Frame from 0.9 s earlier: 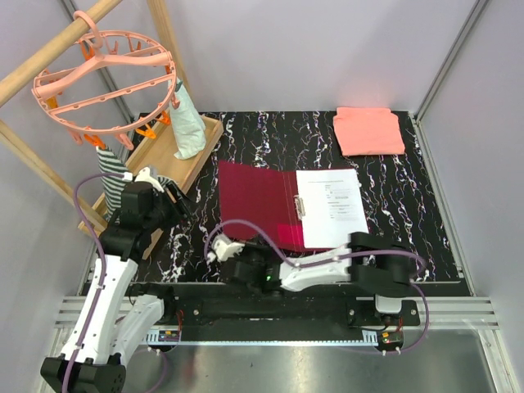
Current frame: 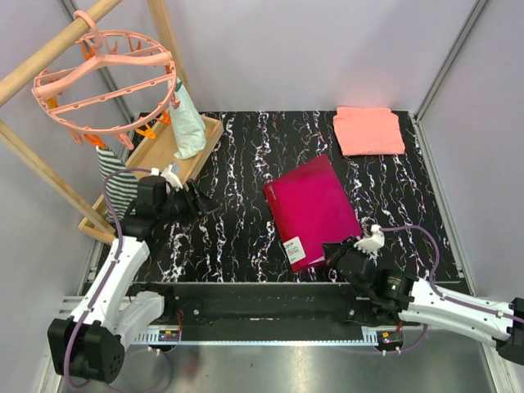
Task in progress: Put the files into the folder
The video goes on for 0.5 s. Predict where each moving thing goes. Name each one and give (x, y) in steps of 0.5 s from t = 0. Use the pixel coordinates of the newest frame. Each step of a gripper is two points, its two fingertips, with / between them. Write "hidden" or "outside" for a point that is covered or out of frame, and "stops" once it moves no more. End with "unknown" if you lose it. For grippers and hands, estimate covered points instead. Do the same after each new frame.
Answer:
robot's left gripper: (208, 211)/(220, 205) (217, 205)/(228, 200)
robot's right gripper: (323, 246)/(324, 246) (329, 241)/(353, 254)

